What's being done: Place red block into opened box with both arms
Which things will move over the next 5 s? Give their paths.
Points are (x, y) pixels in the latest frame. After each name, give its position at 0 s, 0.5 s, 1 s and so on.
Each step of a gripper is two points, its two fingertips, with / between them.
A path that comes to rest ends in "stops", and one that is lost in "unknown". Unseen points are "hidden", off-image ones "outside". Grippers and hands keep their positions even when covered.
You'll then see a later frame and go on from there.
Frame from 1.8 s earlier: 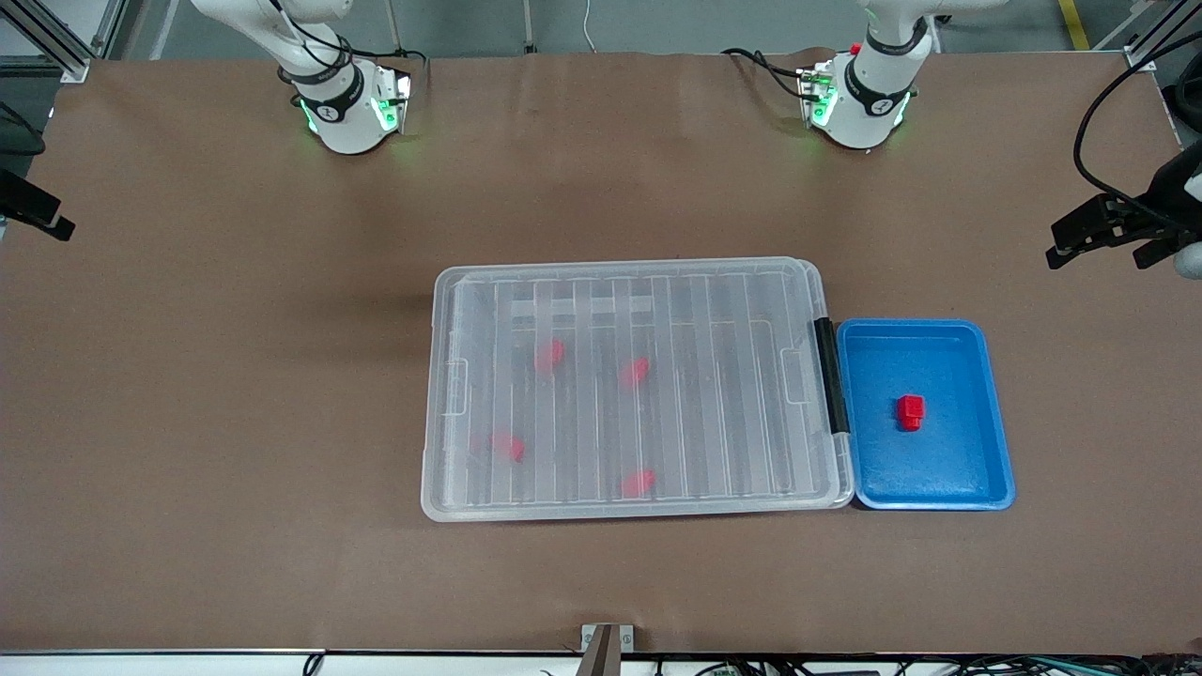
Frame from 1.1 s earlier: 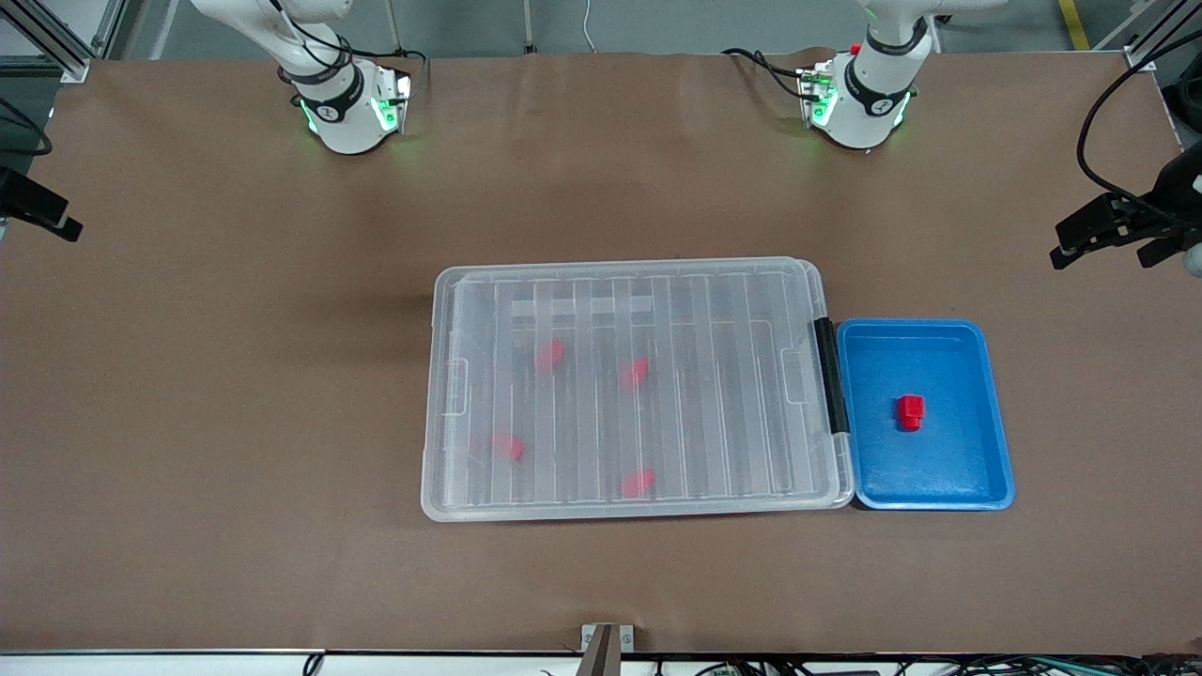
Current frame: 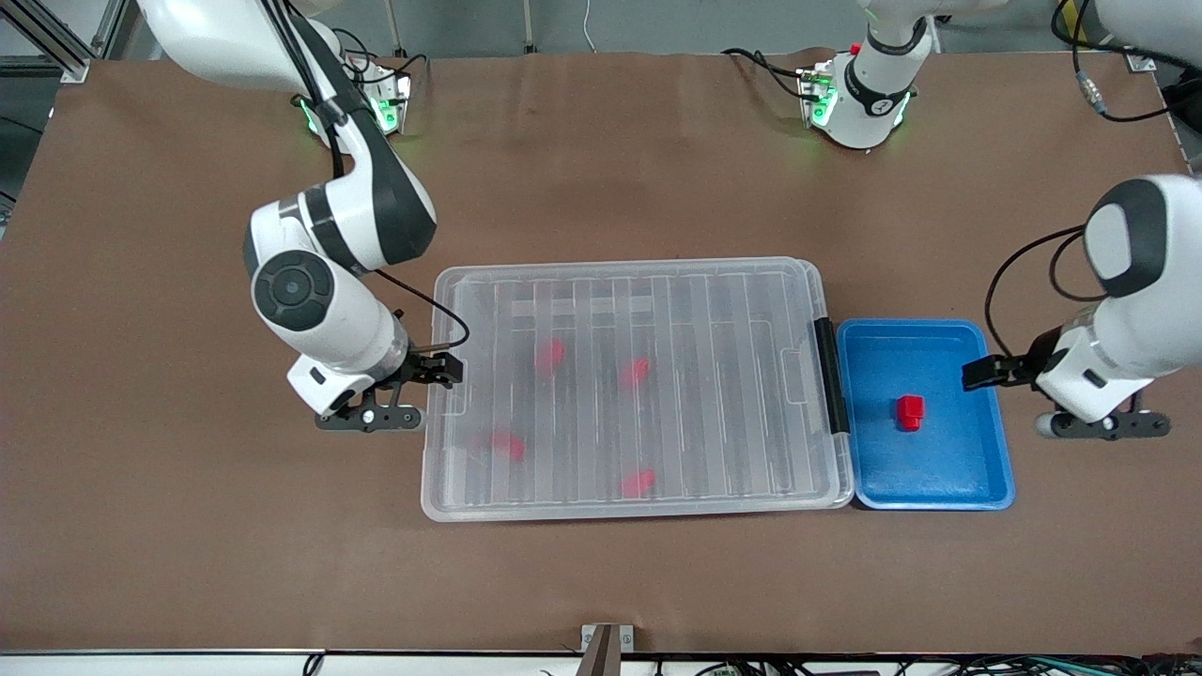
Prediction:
clear ribbed plastic lid: (629, 389) (629, 389) (623, 389) (591, 390) (539, 392) (486, 394) stops
robot's left gripper: (968, 385)/(1030, 384) (921, 397)/(972, 397) (889, 401)/(936, 401) (884, 403)/(927, 406) (897, 407)/(916, 409) (917, 413)/(937, 414) (907, 413)/(930, 417) (780, 392)/(803, 395) (734, 401)/(754, 404) (729, 400)/(748, 402) (726, 407)/(745, 406)
robot's right gripper: (388, 383)/(448, 381) (395, 389)/(455, 386) (387, 397)/(446, 394) (342, 410)/(401, 406) (276, 420)/(335, 412) (243, 425)/(302, 414) (220, 421)/(284, 416) (57, 295)/(129, 307) (0, 250)/(70, 267) stops

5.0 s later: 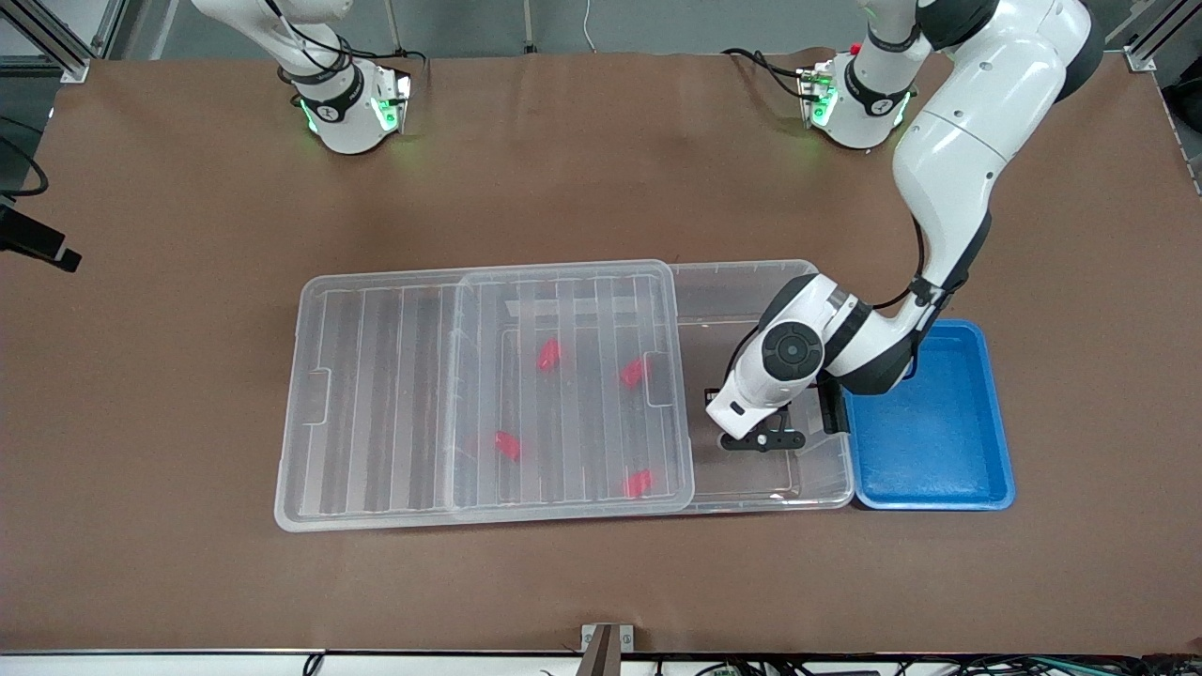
clear ribbed plastic lid: (486, 394) (486, 394) (486, 394) (486, 394) (486, 394) (486, 394) (493, 394) (519, 392) (560, 389) (594, 387) (602, 387)
robot's left gripper: (726, 407)/(745, 406) (711, 407)/(742, 406) (722, 401)/(777, 398) (791, 374)/(856, 371) (943, 329)/(1021, 328) (1029, 290)/(1112, 287) (1024, 287)/(1102, 281) (1049, 257)/(1128, 252) (1049, 254)/(1128, 250) (1052, 265)/(1122, 262) (1031, 266)/(1109, 265)
robot's right gripper: (2, 253)/(75, 264) (2, 253)/(75, 264) outside/(74, 264) (4, 256)/(79, 264) (155, 363)/(201, 355) (259, 397)/(260, 397) (281, 398)/(282, 398) (314, 394)/(315, 394) (369, 384)/(370, 384) (399, 381)/(400, 381) (411, 381)/(411, 380)

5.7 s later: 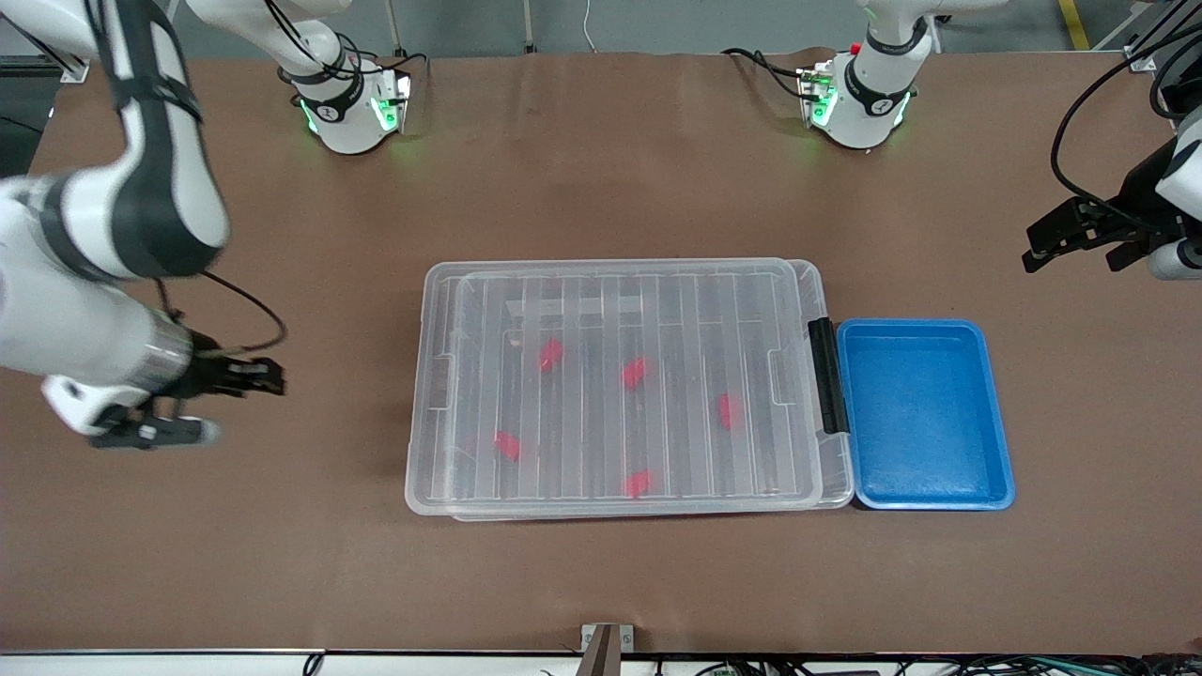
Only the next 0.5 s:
robot's right gripper: (250, 391)/(284, 388) (49, 278)/(119, 288)

